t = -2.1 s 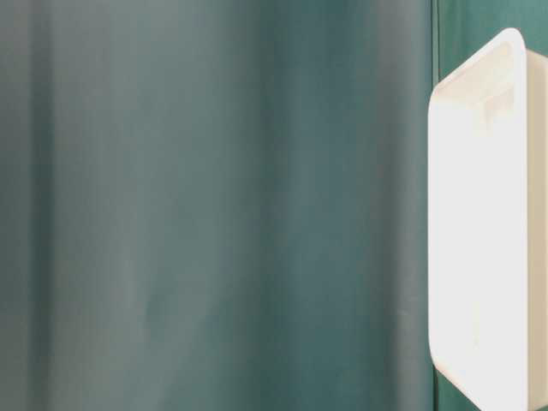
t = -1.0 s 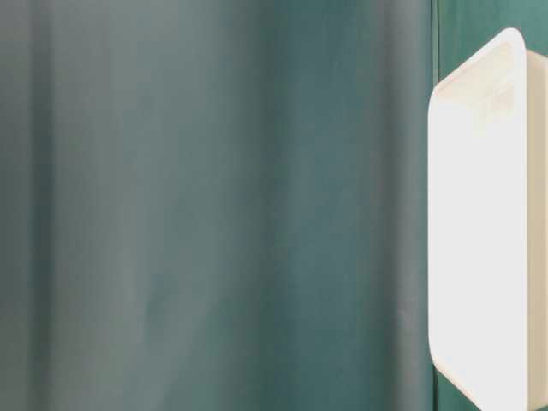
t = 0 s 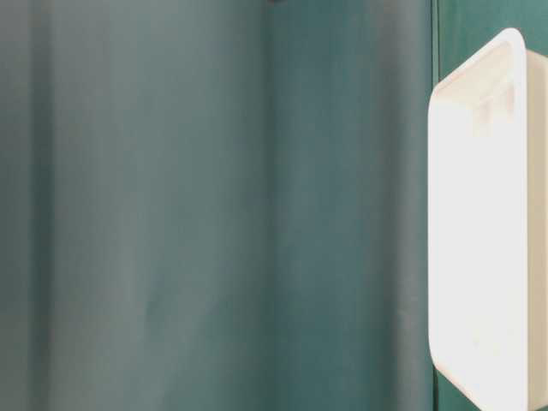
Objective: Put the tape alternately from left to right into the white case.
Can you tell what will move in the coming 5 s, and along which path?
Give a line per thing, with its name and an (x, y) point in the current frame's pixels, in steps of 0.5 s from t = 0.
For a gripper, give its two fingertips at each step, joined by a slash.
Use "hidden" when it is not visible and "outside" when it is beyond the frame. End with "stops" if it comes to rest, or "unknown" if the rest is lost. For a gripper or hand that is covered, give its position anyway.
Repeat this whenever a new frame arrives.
right gripper: outside outside (393, 108)/(426, 84) (393, 110)/(426, 85) (401, 122)/(439, 92) (459, 158)/(512, 110) (508, 231)/(532, 193) (546, 298)/(546, 271) (546, 338)/(546, 322) (546, 378)/(546, 365) (546, 385)/(546, 372)

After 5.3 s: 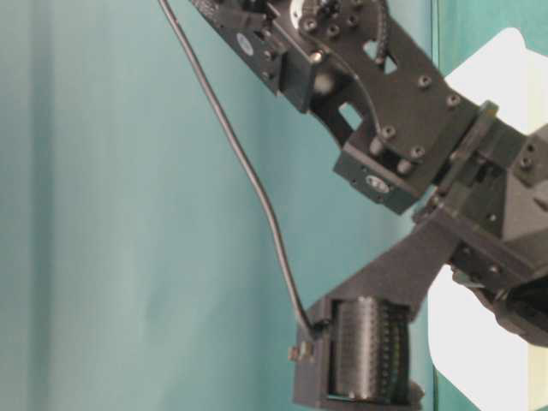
red tape roll: hidden hidden hidden hidden (532, 277) (489, 190) (452, 166) (436, 149) (465, 145) (480, 143) (480, 143)
right gripper: (546, 390)/(546, 377) (546, 390)/(546, 380) (546, 387)/(546, 381) (546, 355)/(546, 349) (532, 277)/(546, 265) (477, 192)/(518, 187) (442, 170)/(475, 169) (428, 155)/(455, 156) (436, 151)/(465, 151) (440, 149)/(471, 149) (422, 145)/(460, 143)
left gripper: (419, 386)/(435, 409) (419, 387)/(436, 409) (420, 387)/(436, 409) (421, 388)/(437, 409) (422, 389)/(438, 409) (422, 389)/(438, 409) (422, 389)/(438, 409) (422, 389)/(438, 409) (422, 389)/(438, 409) (424, 390)/(440, 409) (427, 393)/(444, 409)

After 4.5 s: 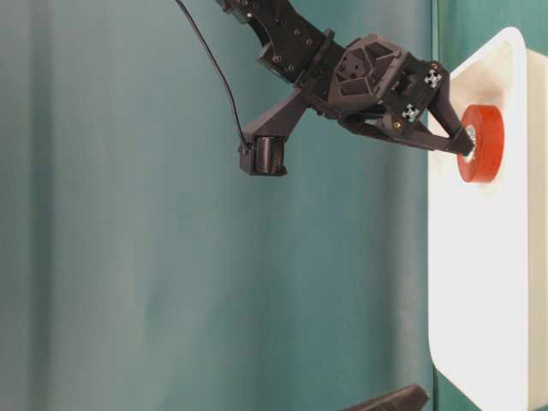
right gripper: (440, 149)/(471, 149) (421, 146)/(460, 144) (432, 137)/(481, 116) (458, 120)/(518, 80) (470, 113)/(533, 66) (471, 113)/(533, 67) (474, 110)/(537, 64) (479, 105)/(542, 58) (484, 100)/(546, 53) stops

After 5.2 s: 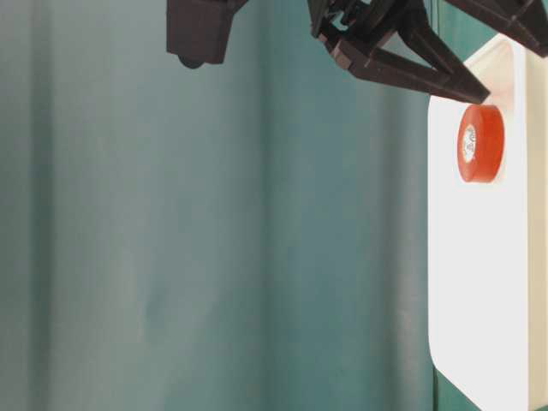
black tape roll: hidden hidden hidden hidden (477, 395) (447, 367) (466, 346) (497, 335) (507, 332) stops
right gripper: (485, 98)/(546, 51) (489, 95)/(546, 48) (490, 94)/(546, 47) (490, 94)/(546, 47) (490, 94)/(546, 47) (490, 94)/(546, 47) (491, 93)/(546, 45) (495, 89)/(546, 42) stops
left gripper: outside outside outside outside outside (433, 365)/(453, 363) (447, 344)/(452, 343) (460, 336)/(447, 339) (462, 336)/(449, 338) (460, 342)/(431, 342) (463, 368)/(502, 399)

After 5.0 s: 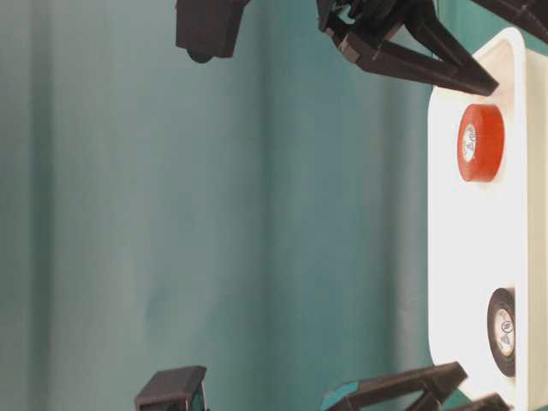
right gripper: (495, 89)/(546, 42) (499, 87)/(546, 38) (520, 75)/(546, 21) (543, 48)/(546, 4) (546, 63)/(546, 3) (546, 114)/(546, 49) (546, 146)/(546, 88) (546, 161)/(546, 114) (546, 173)/(546, 134) (546, 184)/(546, 152) (533, 191)/(545, 166)
left gripper: (463, 368)/(503, 400) (479, 386)/(535, 409) stops

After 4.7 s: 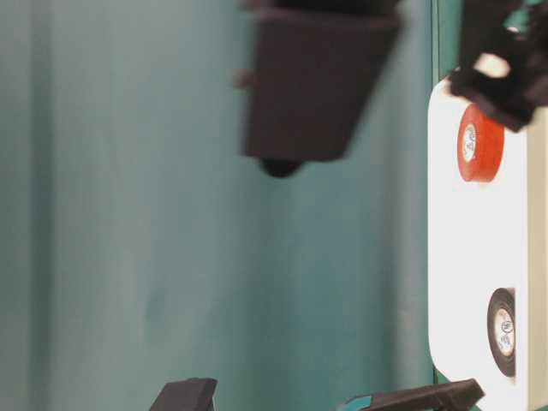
white tape roll: hidden hidden hidden (489, 202) (471, 203) (460, 205) (477, 205) (503, 204) stops
right gripper: (546, 188)/(546, 158) (523, 193)/(543, 170) (498, 197)/(538, 182) (475, 201)/(529, 193) (460, 204)/(506, 201) (451, 207)/(492, 207) (451, 210)/(494, 210) (453, 213)/(499, 211) (456, 206)/(504, 200) (462, 188)/(516, 174) (473, 171)/(531, 149)

